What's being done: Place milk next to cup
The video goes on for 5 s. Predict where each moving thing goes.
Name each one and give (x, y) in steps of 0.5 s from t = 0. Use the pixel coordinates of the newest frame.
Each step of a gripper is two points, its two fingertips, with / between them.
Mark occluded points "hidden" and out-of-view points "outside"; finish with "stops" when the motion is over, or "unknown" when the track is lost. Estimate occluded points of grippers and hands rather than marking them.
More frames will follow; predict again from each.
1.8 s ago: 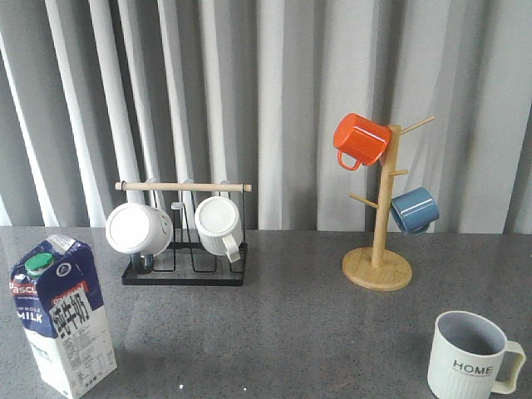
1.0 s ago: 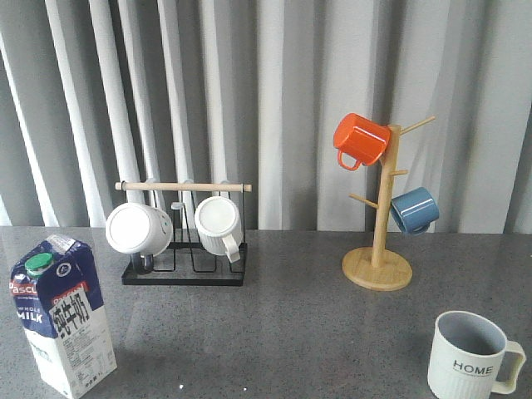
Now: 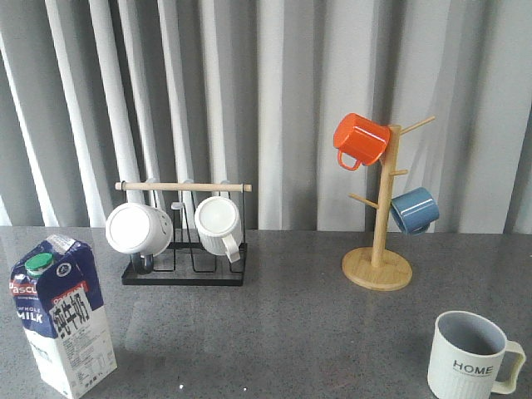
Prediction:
white HOME mug: (473, 356) (473, 356) (473, 356) (473, 356) (470, 355) (463, 348) (425, 344) (337, 351) (323, 358) (326, 364) (325, 364)
robot's right gripper: outside outside outside outside (530, 382)/outside (503, 355)/(519, 351) (464, 282)/(467, 281) (363, 326)/(365, 325) (361, 341)/(363, 341) (359, 354)/(367, 351) (369, 349)/(397, 340)

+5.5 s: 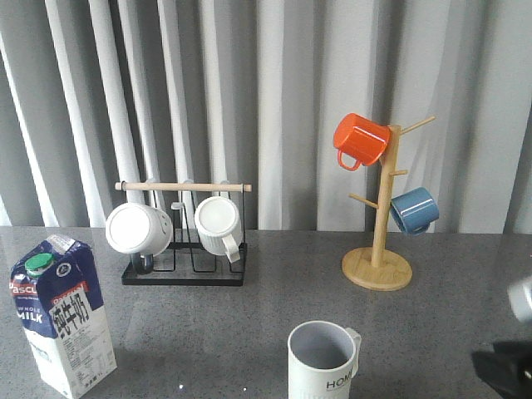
robot's left gripper: outside outside outside outside outside outside outside outside/(26, 248) outside/(34, 254) (10, 249)/(50, 267) (27, 263)/(64, 280)
robot's right gripper: (485, 359)/(501, 353) outside outside stops

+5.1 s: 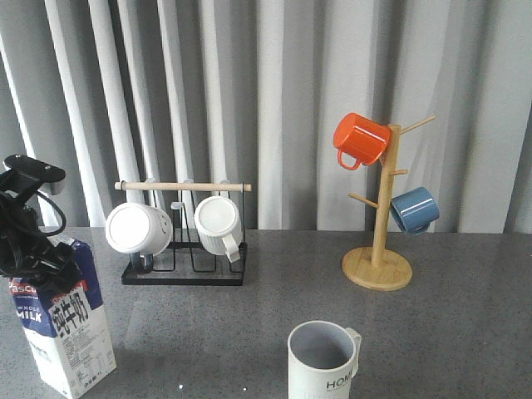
blue and white milk carton: (63, 316) (66, 309) (123, 214) (185, 232) (226, 271) (237, 291) (238, 300) (238, 300) (238, 300) (235, 309) (236, 311)
robot's left gripper: (28, 265)/(65, 282) (40, 272)/(62, 281) (87, 178)/(108, 185) (179, 202)/(199, 210) (197, 232)/(217, 238) (213, 259)/(234, 264) (214, 263)/(235, 267) (214, 263)/(235, 267) (214, 263)/(235, 267) (212, 262)/(237, 267) (215, 262)/(241, 266)

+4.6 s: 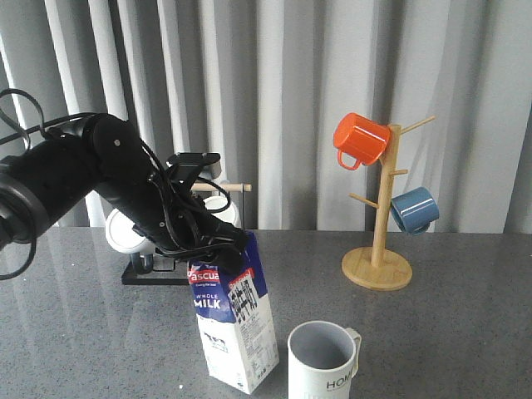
robot's left gripper: (212, 262)/(237, 267) (215, 261)/(240, 265) (208, 234)/(234, 237) (172, 165)/(201, 169) outside outside outside outside outside outside outside

